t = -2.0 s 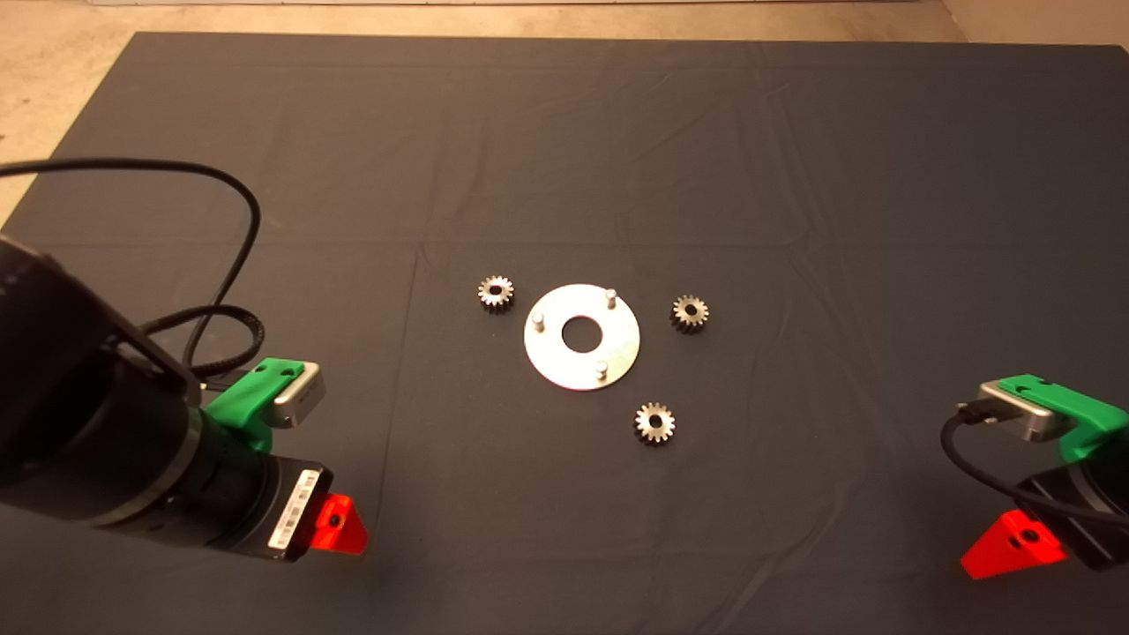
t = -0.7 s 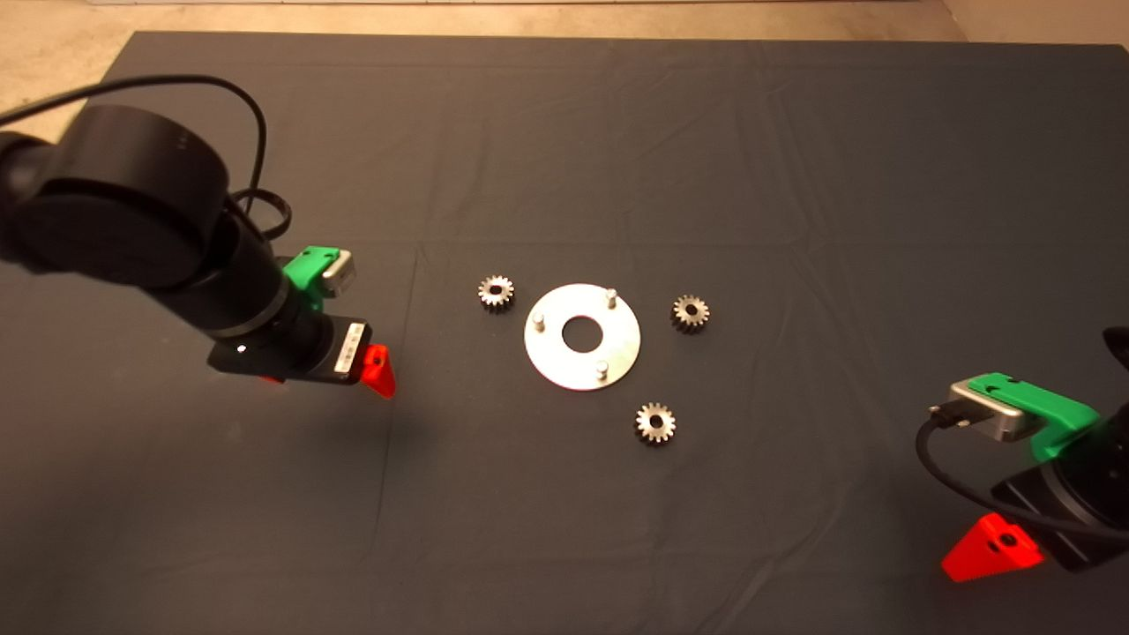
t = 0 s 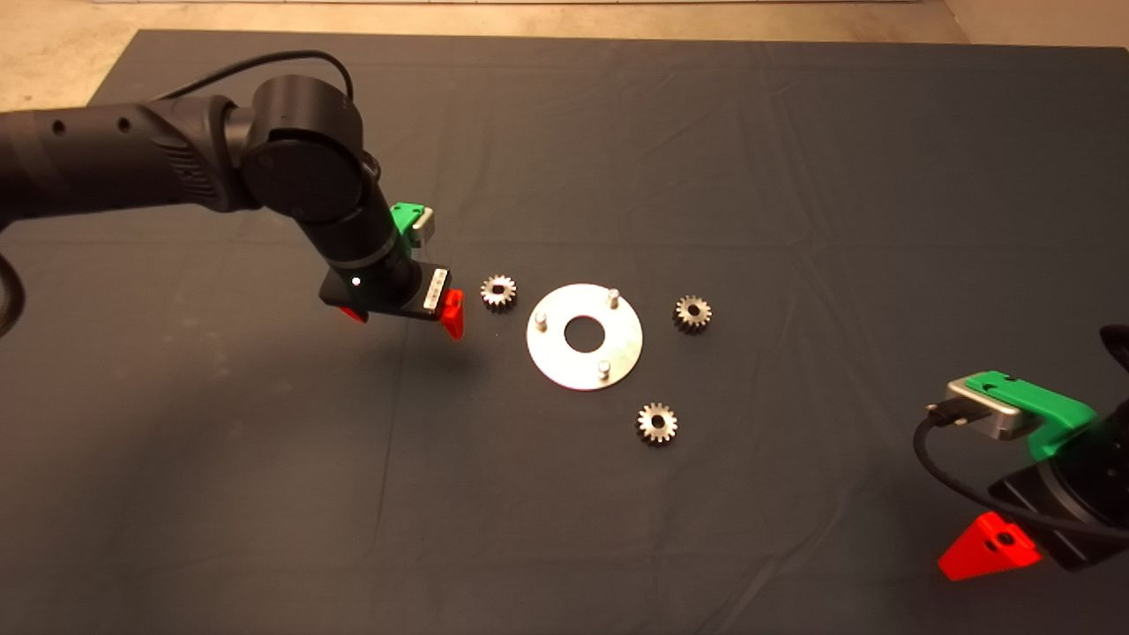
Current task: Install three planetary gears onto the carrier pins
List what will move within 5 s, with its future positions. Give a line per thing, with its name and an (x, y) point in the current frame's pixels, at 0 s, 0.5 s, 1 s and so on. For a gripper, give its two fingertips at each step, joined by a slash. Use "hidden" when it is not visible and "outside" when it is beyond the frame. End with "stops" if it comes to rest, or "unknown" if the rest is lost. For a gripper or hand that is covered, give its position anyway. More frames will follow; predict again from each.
robot's left gripper: (376, 321)/(456, 330) (420, 294)/(496, 300) (444, 288)/(518, 291) (469, 277)/(541, 279) (466, 275)/(538, 276) (460, 287)/(531, 288) (462, 290)/(527, 292) (464, 291)/(524, 292) (467, 291)/(520, 292) (468, 290)/(518, 292) (469, 302)/(514, 304)

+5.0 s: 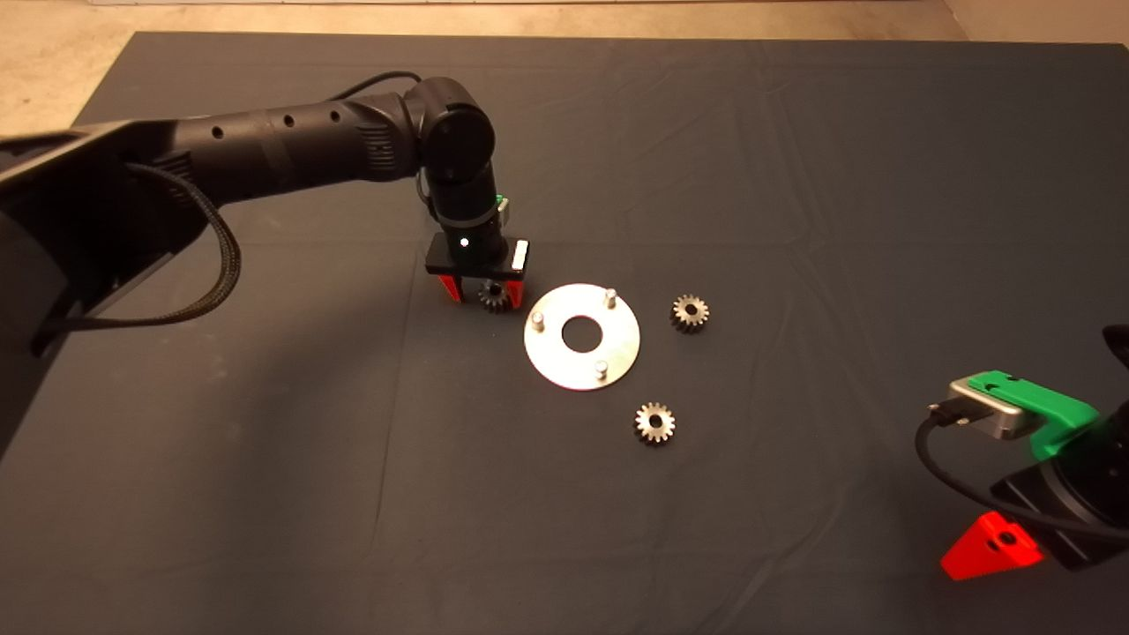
small steel gear: (496, 293) (496, 293) (496, 293) (495, 293) (487, 289) (480, 283) (473, 277) (484, 285) (496, 293) (512, 298) (522, 300)
robot's left gripper: (469, 302)/(514, 304) (483, 304)/(522, 305) (486, 304)/(517, 306) (487, 303)/(514, 305) (479, 300)/(504, 301) (459, 294)/(484, 296) (466, 287)/(491, 289) (481, 294)/(507, 297) (489, 303)/(515, 307) (507, 307)/(533, 311) (513, 308)/(540, 312)

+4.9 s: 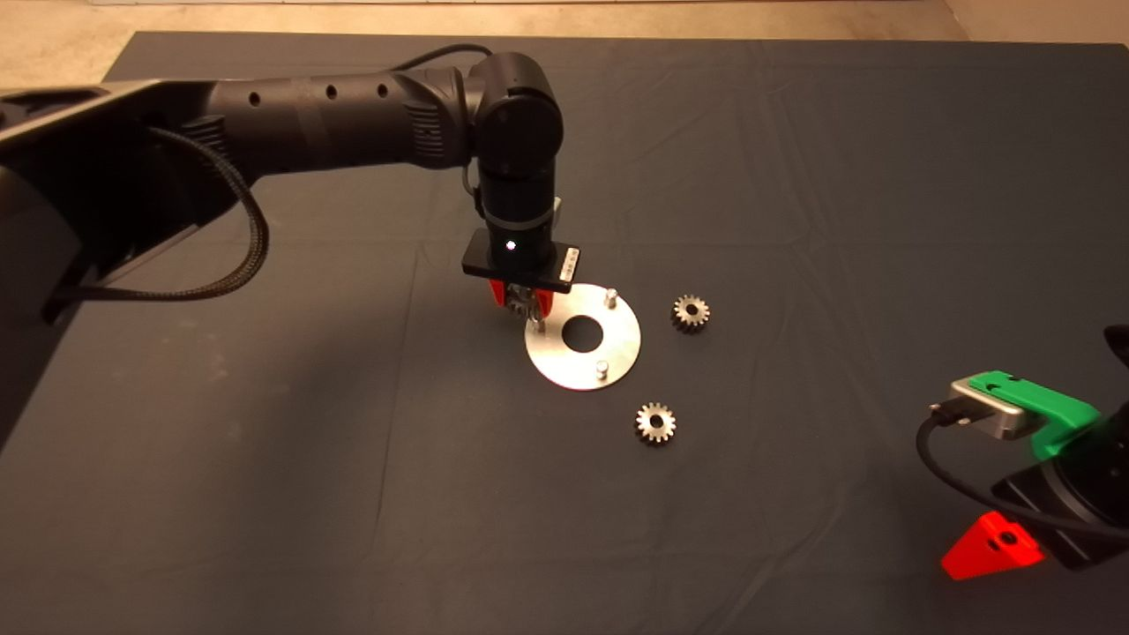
small steel gear: (522, 300) (520, 300) (525, 301) (527, 302) (527, 313) stops

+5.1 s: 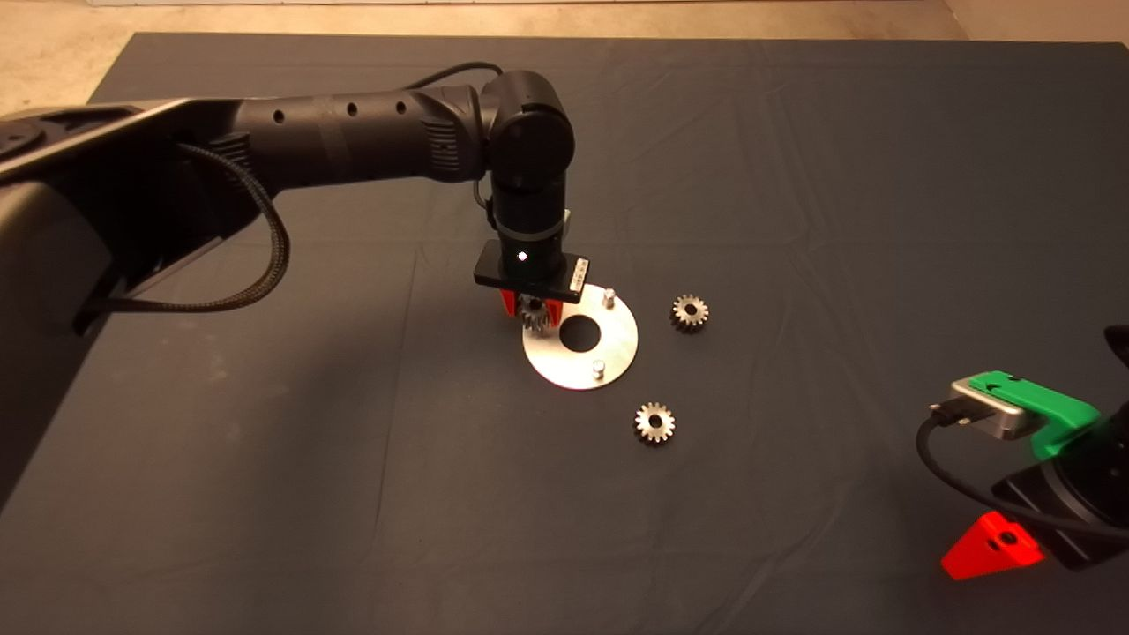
robot's left gripper: (524, 318)/(550, 322) (525, 322)/(551, 327) (524, 321)/(550, 326) (523, 315)/(549, 320) (524, 317)/(549, 321) (524, 321)/(550, 326) (519, 320)/(549, 325) (505, 311)/(544, 317) (467, 319)/(521, 330) (381, 358)/(446, 371) (302, 430)/(376, 448)
robot's right gripper: (959, 570)/(1048, 534) (959, 570)/(1048, 534) (959, 570)/(1048, 534) (959, 570)/(1048, 534) (959, 570)/(1048, 534) (959, 570)/(1048, 534) (959, 570)/(1048, 534) (959, 570)/(1048, 534) (955, 563)/(1043, 527) (897, 455)/(964, 420) (842, 407)/(882, 359)

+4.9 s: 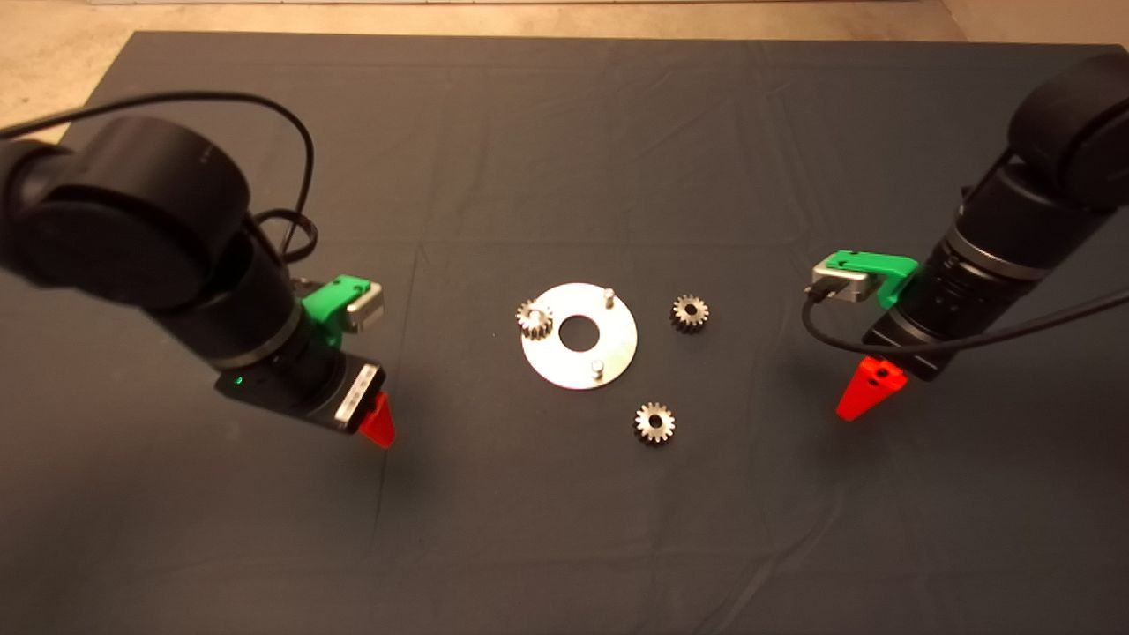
robot's left gripper: (307, 419)/(380, 436) (278, 452)/(356, 464) (258, 465)/(339, 475) (254, 450)/(335, 461) (252, 448)/(334, 459) (251, 448)/(333, 459) (246, 456)/(328, 468) (243, 459)/(326, 470) (238, 462)/(321, 473) stops
robot's right gripper: (848, 413)/(892, 366) (789, 398)/(817, 342) (730, 407)/(745, 340) (694, 427)/(696, 351) (690, 431)/(686, 351) (693, 457)/(688, 372) (686, 473)/(689, 389) (670, 468)/(677, 385) (660, 470)/(672, 389) (656, 477)/(671, 399) (653, 471)/(668, 400)

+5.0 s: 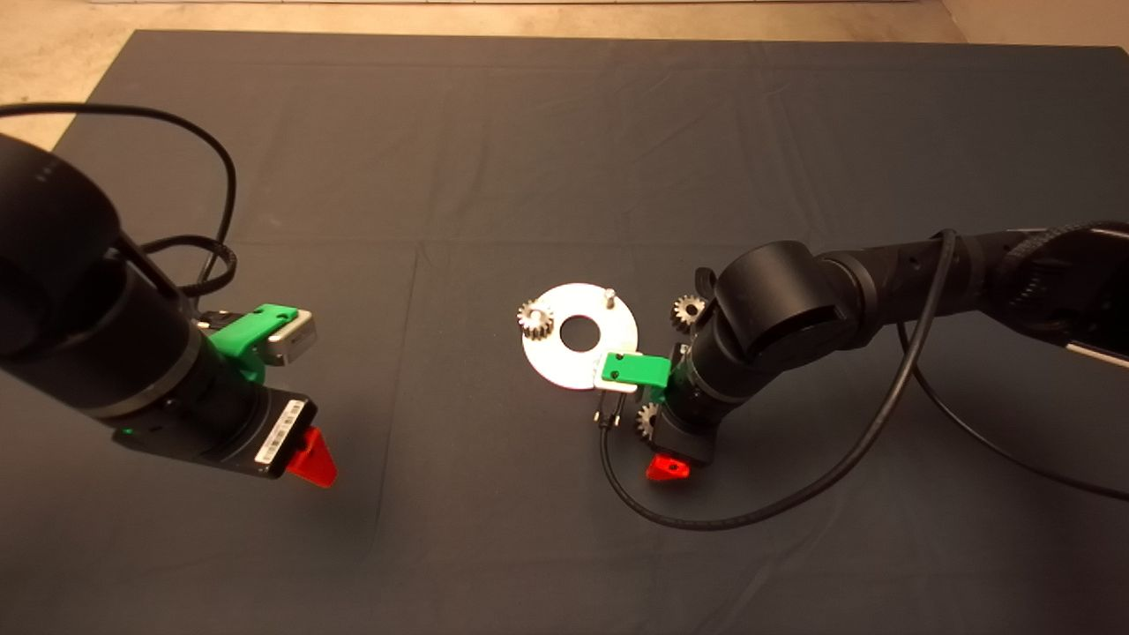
small steel gear: (654, 423) (654, 423) (654, 423) (654, 423) (654, 423) (653, 421) (653, 416) (653, 411) (652, 398) (641, 382) (622, 369)
robot's right gripper: (653, 471)/(668, 400) (650, 464)/(665, 402) (649, 463)/(662, 410) (650, 456)/(661, 411) (650, 448)/(659, 412) (649, 443)/(658, 410) (648, 438)/(656, 408) (647, 437)/(655, 407) (647, 421)/(655, 392) (638, 401)/(646, 371) (624, 388)/(633, 359)

